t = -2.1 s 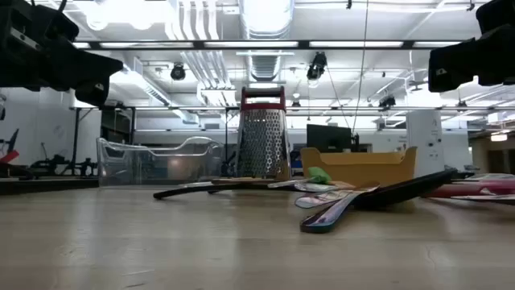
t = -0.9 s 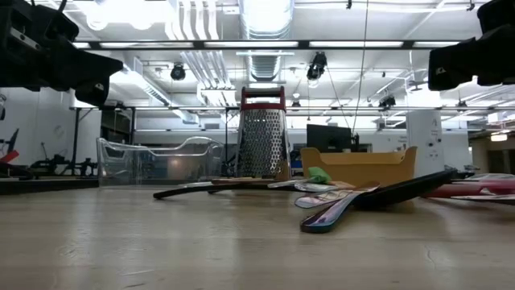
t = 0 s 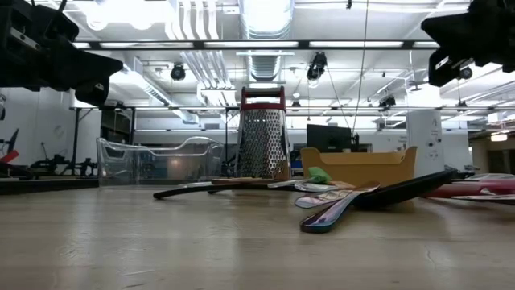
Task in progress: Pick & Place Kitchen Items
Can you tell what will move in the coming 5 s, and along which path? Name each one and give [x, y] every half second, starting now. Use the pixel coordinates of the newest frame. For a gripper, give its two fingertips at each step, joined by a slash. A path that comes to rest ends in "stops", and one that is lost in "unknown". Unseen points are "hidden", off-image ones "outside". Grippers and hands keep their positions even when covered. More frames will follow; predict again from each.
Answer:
red spatula with clear handle: [503, 188] [503, 188] [503, 188] [503, 188] [503, 188] [503, 188] [504, 184] [473, 154] [442, 124] [399, 110] [362, 116]
robot's right gripper: [422, 27]/[422, 27] [422, 45]/[410, 58] [492, 95]/[466, 111] outside outside outside outside outside [464, 126]/[460, 125] [400, 118]/[398, 118] [357, 120]/[357, 120]

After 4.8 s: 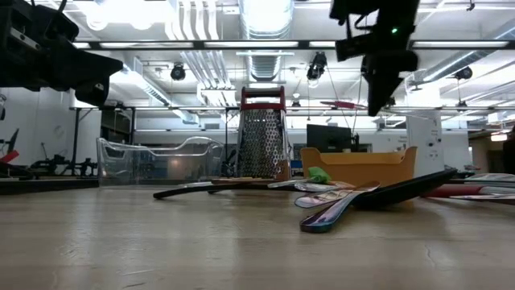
red spatula with clear handle: [373, 110] [345, 123] hidden hidden hidden hidden hidden hidden hidden hidden hidden
robot's right gripper: [370, 118]/[369, 117] [344, 132]/[345, 131] [351, 159]/[352, 158] [353, 166]/[353, 165] [348, 148]/[348, 148] [328, 134]/[325, 133] [317, 129]/[302, 125] [304, 156]/[289, 150] [312, 193]/[297, 186] [306, 191]/[298, 188] [303, 188]/[302, 187]

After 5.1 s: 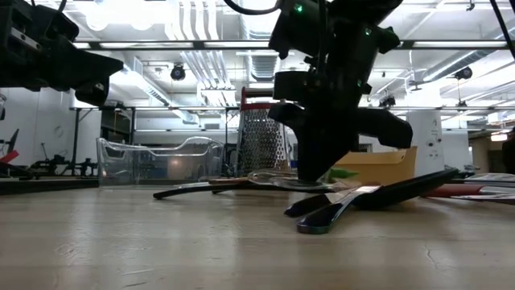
green spatula with clear handle: [303, 175] [297, 157] [294, 139] [298, 111] [312, 95] [330, 93] [344, 111] [352, 141] [348, 159] hidden hidden
robot's right gripper: [304, 186]/[303, 186] [296, 167]/[295, 167] [294, 148]/[293, 148] [295, 120]/[295, 120] [305, 101]/[305, 101] [320, 100]/[320, 100] [337, 123]/[337, 123] [343, 152]/[343, 151] [348, 166]/[348, 165] [341, 160]/[343, 156] [318, 137]/[314, 133]

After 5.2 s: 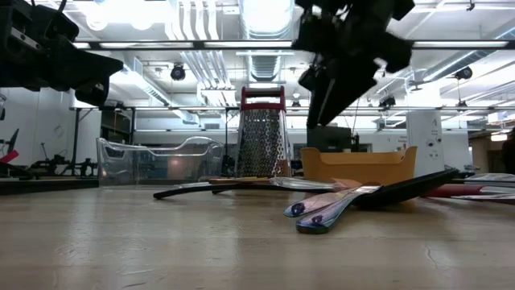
orange spatula with clear handle: [317, 184] [317, 184] [317, 184] [317, 184] [317, 184] [317, 185] [318, 170] [320, 142] [322, 114] [323, 144] [341, 135]
long black serving spoon: [322, 189] [322, 189] [322, 189] [322, 189] [322, 189] [322, 189] [324, 189] [328, 189] [332, 189] stops
robot's right gripper: [322, 125]/[311, 127] [329, 147]/[316, 148] [331, 173]/[315, 172] [311, 170]/[292, 167] [306, 182]/[285, 176] [305, 212]/[290, 205] [299, 199]/[292, 196] [290, 151]/[283, 149] [290, 111]/[288, 111] [304, 126]/[304, 126] [325, 99]/[325, 99]

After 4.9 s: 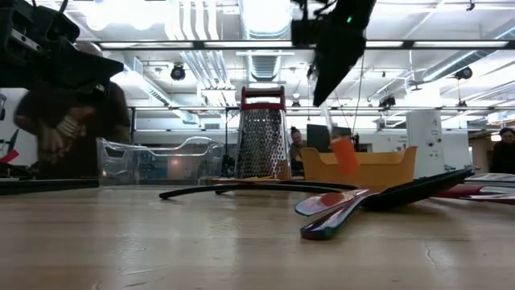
orange spatula with clear handle: [335, 134] [365, 138] [362, 155] hidden hidden hidden hidden hidden hidden hidden hidden
orange plastic bin: [359, 171] [359, 171] [369, 171] stops
robot's right gripper: [318, 105]/[318, 105] [346, 122]/[346, 122] [352, 154]/[352, 153] [348, 148]/[349, 147] [320, 126]/[316, 125] [305, 115]/[299, 114] [268, 99]/[265, 99] [248, 99]/[248, 98] [250, 106]/[249, 105] [245, 99]/[245, 100] [232, 120]/[232, 121]

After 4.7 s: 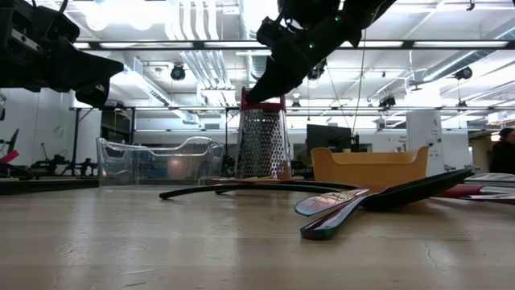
yellow spatula with clear handle: [225, 182] [225, 182] [225, 182] [225, 182] [225, 182] [221, 166] [245, 141] [282, 122] [331, 131] [349, 142] [358, 152]
robot's right gripper: [246, 103]/[247, 105] [230, 140]/[228, 140] [216, 176]/[215, 174] [216, 191]/[214, 188] [218, 191]/[217, 191] [221, 168]/[221, 168] [244, 143]/[244, 144] [279, 127]/[280, 127] [330, 134]/[331, 134] [346, 154]/[348, 154] [349, 158]/[351, 157]

